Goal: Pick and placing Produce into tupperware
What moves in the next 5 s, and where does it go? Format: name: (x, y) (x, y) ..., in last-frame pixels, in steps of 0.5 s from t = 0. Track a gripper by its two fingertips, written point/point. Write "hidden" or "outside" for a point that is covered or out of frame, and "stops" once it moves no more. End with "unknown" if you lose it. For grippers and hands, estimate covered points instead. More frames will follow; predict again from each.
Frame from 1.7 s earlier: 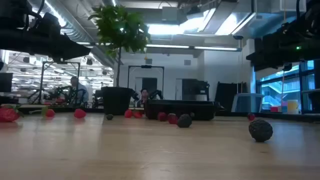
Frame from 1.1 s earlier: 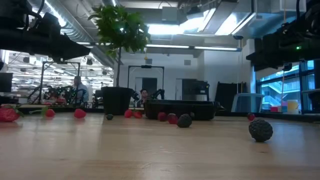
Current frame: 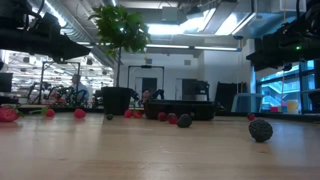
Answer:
robot's right gripper: (246, 58)/(251, 61) (246, 58)/(251, 61) (246, 58)/(251, 61) (246, 58)/(251, 61) (247, 54)/(251, 59) (244, 47)/(246, 51) (241, 62)/(245, 65) (244, 86)/(249, 86) (245, 104)/(248, 103) (248, 115)/(250, 113) (251, 122)/(252, 119)

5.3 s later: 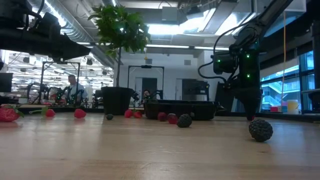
robot's right gripper: (252, 121)/(252, 120) (252, 119)/(252, 118) (224, 97)/(225, 97) (196, 86)/(197, 87) (199, 110)/(199, 110) (199, 112)/(200, 111) (199, 108)/(201, 106) (219, 77)/(220, 78) (261, 78)/(264, 81) (289, 102)/(297, 101) (290, 106)/(300, 105)

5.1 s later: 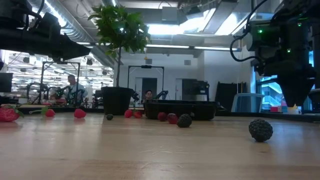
small dark berry: hidden hidden hidden hidden hidden hidden hidden (288, 111) (212, 92) (195, 91) hidden
robot's right gripper: (291, 106)/(300, 106) (302, 112)/(305, 112) (319, 124)/(319, 121) outside outside outside outside (279, 112)/(279, 112) (200, 84)/(200, 84) (190, 91)/(190, 91) (195, 99)/(195, 99)

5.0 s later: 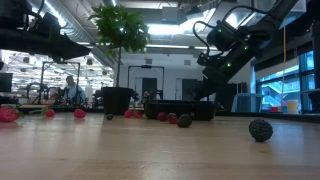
robot's right gripper: (195, 99)/(195, 99) (195, 99)/(195, 99) (194, 98)/(195, 98) (216, 88)/(217, 89) (266, 81)/(267, 85) outside outside outside outside outside outside

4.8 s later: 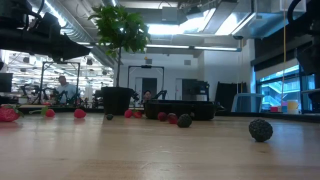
robot's right gripper: outside outside outside (262, 107)/(259, 107) (180, 85)/(180, 85) (168, 87)/(168, 87) (171, 97)/(172, 97) (170, 97)/(171, 96) (170, 97)/(171, 96) (172, 93)/(173, 93) (172, 84)/(170, 82)

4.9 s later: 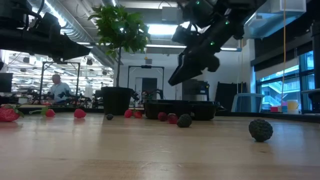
red cherry: (173, 118) (173, 118) (173, 118) hidden (192, 118) (194, 118) (195, 118) (197, 118) (199, 118) (199, 108) (198, 80)
robot's right gripper: (172, 84)/(170, 83) (174, 86)/(170, 84) (173, 103)/(168, 100) (174, 125)/(168, 121) (181, 121)/(176, 116) (185, 123)/(181, 119) (185, 123)/(183, 121) (186, 123)/(185, 122) (184, 122)/(184, 122) (184, 112)/(184, 112) (186, 75)/(186, 75)

